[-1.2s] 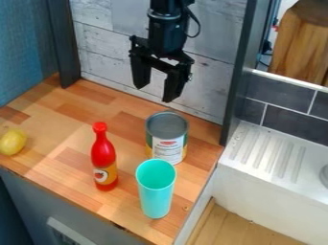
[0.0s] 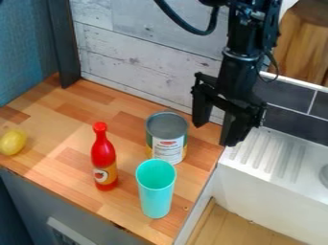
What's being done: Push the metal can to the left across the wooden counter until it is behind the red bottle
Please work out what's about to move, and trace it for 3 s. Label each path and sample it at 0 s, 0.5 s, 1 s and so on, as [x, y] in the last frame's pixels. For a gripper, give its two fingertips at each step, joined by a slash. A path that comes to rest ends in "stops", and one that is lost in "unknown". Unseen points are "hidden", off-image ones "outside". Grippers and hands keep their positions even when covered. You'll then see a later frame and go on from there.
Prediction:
metal can: [167, 138] [167, 138] [148, 131] [115, 121] [90, 117] [81, 116] [79, 115]
black robot gripper: [199, 125]/[228, 145] [195, 139]/[225, 158] [169, 138]/[198, 155] [133, 124]/[161, 139] [106, 121]/[134, 135] [100, 105]/[129, 119] [100, 87]/[129, 102]

